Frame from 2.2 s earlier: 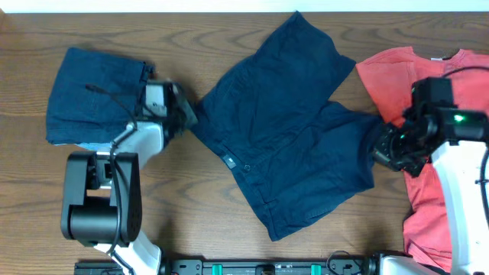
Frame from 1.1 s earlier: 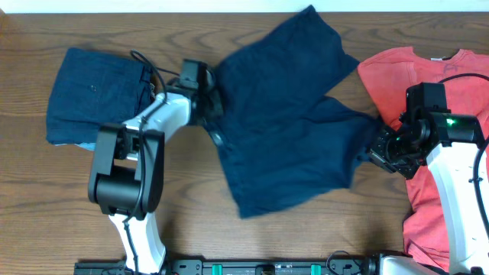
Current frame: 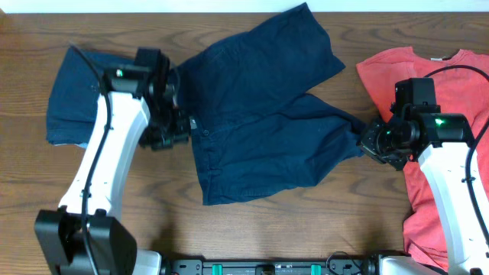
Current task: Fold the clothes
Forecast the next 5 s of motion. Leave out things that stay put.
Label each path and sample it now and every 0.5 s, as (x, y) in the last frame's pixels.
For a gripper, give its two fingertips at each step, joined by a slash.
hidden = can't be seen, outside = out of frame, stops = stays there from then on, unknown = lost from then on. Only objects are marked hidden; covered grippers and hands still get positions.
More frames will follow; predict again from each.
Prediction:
navy blue shorts: (262, 115) (262, 115) (261, 116) (256, 122) (248, 135) (279, 143) (284, 141) (288, 134) (285, 126) (279, 125) (278, 122)
robot's left gripper: (177, 149)/(189, 146) (196, 205)/(214, 194) (208, 202)/(213, 199) (205, 212)/(205, 211) (173, 211)/(174, 211) (165, 214)/(166, 214) (206, 179)/(207, 179) (222, 161)/(222, 160) (188, 108)/(189, 108) (201, 138)/(203, 136) (235, 179)/(236, 178)
robot's right gripper: (363, 148)/(364, 148) (363, 148)/(364, 149) (363, 148)/(364, 148) (364, 153)/(364, 153) (379, 161)/(379, 161) (391, 112)/(391, 112) (382, 124)/(382, 124) (379, 147)/(379, 147) (365, 174)/(365, 174) (375, 172)/(375, 172) (377, 166)/(377, 166)

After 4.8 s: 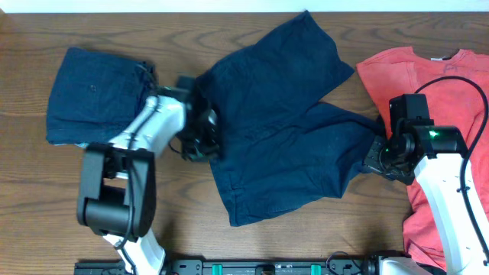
navy blue shorts: (280, 125) (275, 118) (268, 115) (268, 115) (268, 115) (268, 115) (269, 113) (269, 113) (260, 114) (270, 126) (291, 136)
robot's left gripper: (224, 165)/(227, 164) (220, 162)/(221, 162) (181, 138)/(183, 137) (178, 174)/(192, 167) (183, 192)/(197, 185) (192, 187)/(192, 187) (189, 178)/(190, 177) (189, 178)/(190, 178) (181, 187)/(182, 187) (168, 191)/(169, 191) (164, 202)/(165, 202)
robot's right gripper: (377, 166)/(377, 166) (378, 166)/(380, 166) (373, 163)/(375, 164) (362, 162)/(374, 166) (362, 162)/(374, 166) (356, 183)/(369, 190) (348, 181)/(367, 193) (346, 190)/(352, 194) (354, 185)/(354, 185) (376, 158)/(376, 158) (407, 125)/(407, 125)

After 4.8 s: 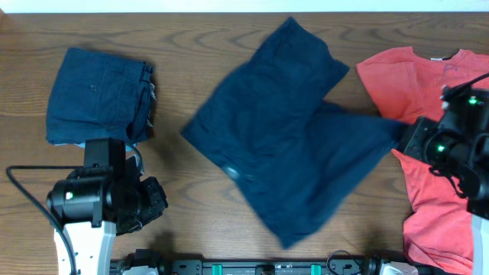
navy blue shorts: (287, 135) (300, 138) (312, 140) (311, 140) (307, 137) (303, 135) (299, 133) (299, 132) (300, 131) (283, 128) (258, 125)
robot's left gripper: (163, 205)/(163, 205) (184, 164)/(185, 164) (216, 152)/(216, 152) (219, 149)/(219, 149) (194, 120)/(194, 119) (195, 112)/(196, 112) (215, 137)/(215, 137) (197, 99)/(197, 98) (217, 126)/(222, 124) (218, 139)/(219, 139) (181, 103)/(182, 102)
robot's right gripper: (407, 127)/(407, 127) (400, 126)/(400, 126) (399, 130)/(399, 130) (400, 130)/(400, 130) (393, 148)/(398, 151) (379, 160)/(403, 175) (380, 154)/(405, 168) (363, 144)/(388, 155) (359, 142)/(384, 150) stops

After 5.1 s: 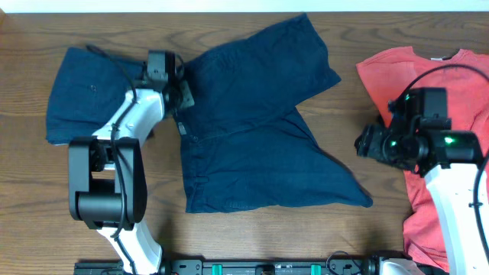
robot's left gripper: (182, 99)/(183, 99) (182, 145)/(185, 144) (168, 195)/(187, 188) (184, 208)/(204, 198) (193, 208)/(206, 199) (200, 210)/(201, 210) (197, 184)/(198, 184) stops
robot's right gripper: (356, 145)/(381, 153) (349, 156)/(374, 164) (345, 160)/(371, 169) (345, 160)/(370, 169) (346, 161)/(370, 169) (348, 167)/(372, 176) (335, 194)/(355, 207) (332, 190)/(348, 202) (332, 189)/(347, 200) (335, 206)/(352, 225) (347, 194)/(358, 207)

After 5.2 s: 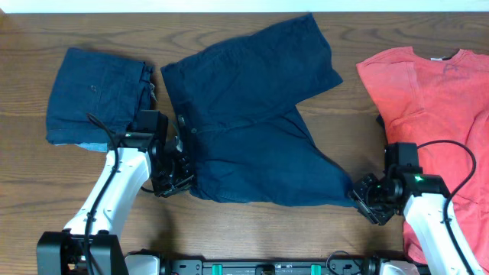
navy blue shorts: (254, 118) (254, 118) (250, 117) (265, 130) (268, 135) (264, 129) (259, 129) (259, 129) (260, 132) (261, 146) (256, 144)
robot's left gripper: (196, 185)/(196, 184) (195, 185)/(196, 184) (188, 176)/(189, 175) (177, 183)/(178, 183) (184, 199)/(185, 198) (183, 186)/(184, 186) (154, 187)/(179, 177) (152, 192)/(180, 180) (174, 186)/(186, 181) (171, 165)/(171, 165) (161, 149)/(178, 144)
robot's right gripper: (348, 195)/(358, 208) (353, 186)/(353, 186) (364, 162)/(364, 162) (389, 120)/(389, 120) (393, 99)/(393, 99) (334, 51)/(334, 51) (295, 58)/(325, 60) (328, 94)/(354, 96) (322, 111)/(324, 111) (343, 154)/(348, 155) (334, 126)/(347, 127)

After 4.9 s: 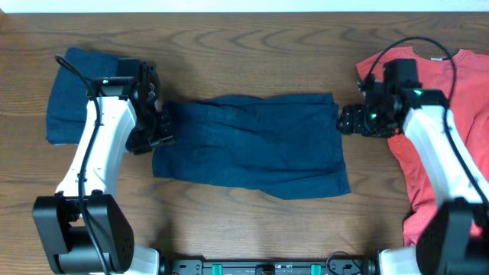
navy blue shorts: (256, 144) (256, 144) (256, 146) (256, 147) (258, 147) (262, 148) (264, 150) (264, 150) (260, 151) (257, 152) (256, 152)
robot's left gripper: (156, 148)/(174, 142) (186, 168)/(187, 168) (166, 184)/(167, 184) (202, 130)/(203, 130) (221, 122)/(222, 122) (189, 104)/(190, 104) (225, 145)/(227, 145) (223, 182)/(225, 182) (209, 185)/(211, 185) (222, 150)/(224, 150) (230, 135)/(231, 135)
robot's right gripper: (338, 124)/(359, 126) (306, 179)/(312, 179) (334, 192)/(340, 195) (319, 127)/(325, 127) (293, 161)/(295, 161) (307, 168)/(311, 168) (290, 146)/(295, 144) (265, 154)/(269, 154) (302, 107)/(305, 109) (296, 123)/(298, 124) (298, 183)/(301, 183)

